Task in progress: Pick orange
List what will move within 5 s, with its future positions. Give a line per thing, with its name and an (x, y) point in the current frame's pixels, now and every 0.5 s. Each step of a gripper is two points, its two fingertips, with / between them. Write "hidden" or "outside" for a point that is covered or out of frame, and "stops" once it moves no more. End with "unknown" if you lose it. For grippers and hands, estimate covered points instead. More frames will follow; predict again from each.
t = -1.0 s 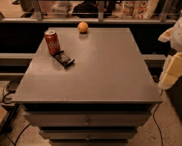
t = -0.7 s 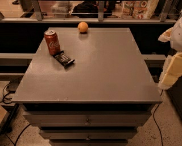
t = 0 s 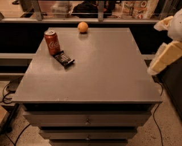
robot gripper: (150, 72)/(155, 27) (128, 56)/(137, 17) (111, 45)/(121, 15) (104, 42)/(116, 14) (96, 38)/(111, 13) (89, 35)/(106, 14) (85, 33)/(102, 17) (80, 30)/(98, 19) (78, 30)/(96, 21) (76, 30)/(94, 21) (74, 31)/(92, 23)

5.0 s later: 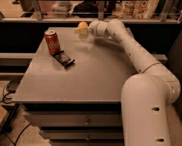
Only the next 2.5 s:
orange: (83, 27) (83, 27) (81, 27) (79, 27) (79, 25) (82, 7)
robot gripper: (74, 31)/(92, 23) (73, 31)/(88, 23) (74, 30)/(84, 23) (75, 28)/(82, 23) (75, 26)/(82, 21) (77, 8)/(84, 5)

